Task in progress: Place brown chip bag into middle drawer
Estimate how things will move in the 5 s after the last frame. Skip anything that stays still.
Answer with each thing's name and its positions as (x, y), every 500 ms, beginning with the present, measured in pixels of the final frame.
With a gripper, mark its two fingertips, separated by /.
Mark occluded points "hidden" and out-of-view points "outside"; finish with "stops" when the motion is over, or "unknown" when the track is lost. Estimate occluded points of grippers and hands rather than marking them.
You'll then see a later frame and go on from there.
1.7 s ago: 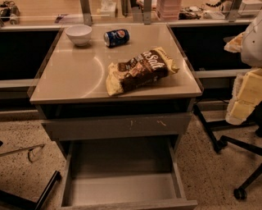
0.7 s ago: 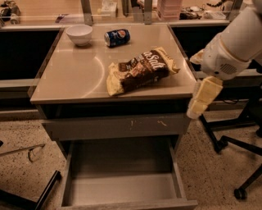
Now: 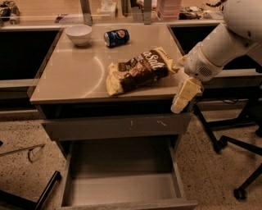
brown chip bag: (140, 71) (140, 71) (140, 71) (140, 71) (140, 71) (139, 71) (140, 74) (141, 82) (141, 94) (141, 102) (134, 113)
robot gripper with yellow fingers: (175, 111)/(173, 67) (167, 101)/(165, 59) (160, 93)/(158, 53) (154, 89)/(152, 51) (149, 87)/(148, 56) (148, 82)/(148, 64) (149, 81)/(149, 68) (151, 87)/(151, 74) (152, 99)/(152, 85) (151, 108)/(152, 92) (146, 118)/(147, 102)

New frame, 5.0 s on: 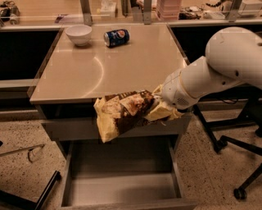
brown chip bag: (134, 113) (125, 133) (119, 147) (114, 156) (111, 159) (109, 164) (105, 173) (101, 177) stops
robot gripper with yellow fingers: (146, 118)/(147, 102) (137, 137)/(137, 122) (130, 151)/(130, 136) (123, 161)/(124, 147) (119, 164)/(120, 152) (117, 170)/(118, 157) (113, 179)/(114, 167) (108, 184)/(109, 174) (106, 185)/(107, 175) stops

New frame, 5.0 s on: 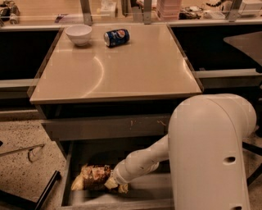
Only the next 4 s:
robot gripper with yellow fingers: (105, 186)/(106, 175) (105, 186)/(106, 174) (100, 197)/(105, 168) (105, 195)/(109, 166) (117, 190)/(122, 162) (132, 183)/(139, 156) (136, 178)/(146, 151) (141, 170)/(159, 143) (161, 153)/(192, 126)

